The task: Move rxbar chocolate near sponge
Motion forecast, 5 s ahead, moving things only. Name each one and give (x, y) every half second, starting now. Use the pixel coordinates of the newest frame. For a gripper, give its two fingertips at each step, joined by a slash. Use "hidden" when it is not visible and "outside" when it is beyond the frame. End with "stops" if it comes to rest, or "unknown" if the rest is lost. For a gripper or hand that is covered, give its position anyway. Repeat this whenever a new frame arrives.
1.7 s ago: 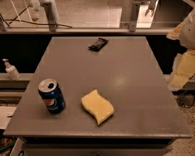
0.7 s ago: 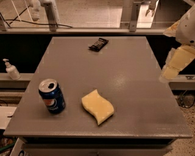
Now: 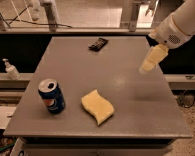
robot gripper with yellow fingers: (142, 72)/(149, 35) (128, 68)/(136, 36) (116, 66)/(125, 38) (116, 67)/(125, 38) (111, 66)/(121, 38) (105, 66)/(116, 40) (99, 63)/(111, 39) (94, 59)/(107, 38) (92, 57)/(106, 38) (91, 54)/(104, 38) (90, 53)/(103, 38)

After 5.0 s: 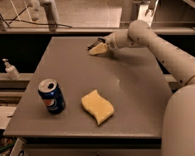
black chocolate rxbar: (97, 45) (94, 47) (96, 44) (99, 43) (103, 50) (107, 62) (109, 73) (108, 86) (105, 96) (103, 95) (103, 94)
yellow sponge: (97, 107) (97, 107) (97, 107) (97, 107) (97, 107) (97, 107) (97, 107) (97, 107) (96, 109) (95, 110) (95, 110)
robot gripper with yellow fingers: (90, 53)/(103, 38) (91, 52)/(99, 42) (95, 49)/(100, 41) (98, 47)/(103, 38) (102, 55)/(107, 45) (107, 66)/(111, 56) (110, 79)/(112, 66) (111, 92)/(111, 76) (107, 103)/(106, 85) (106, 101)/(104, 84) (109, 104)/(105, 75)

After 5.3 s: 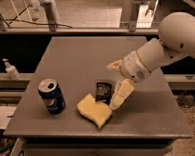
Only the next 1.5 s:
robot gripper with yellow fingers: (112, 108)/(107, 67) (116, 103)/(111, 64) (127, 97)/(122, 59) (135, 94)/(130, 57)

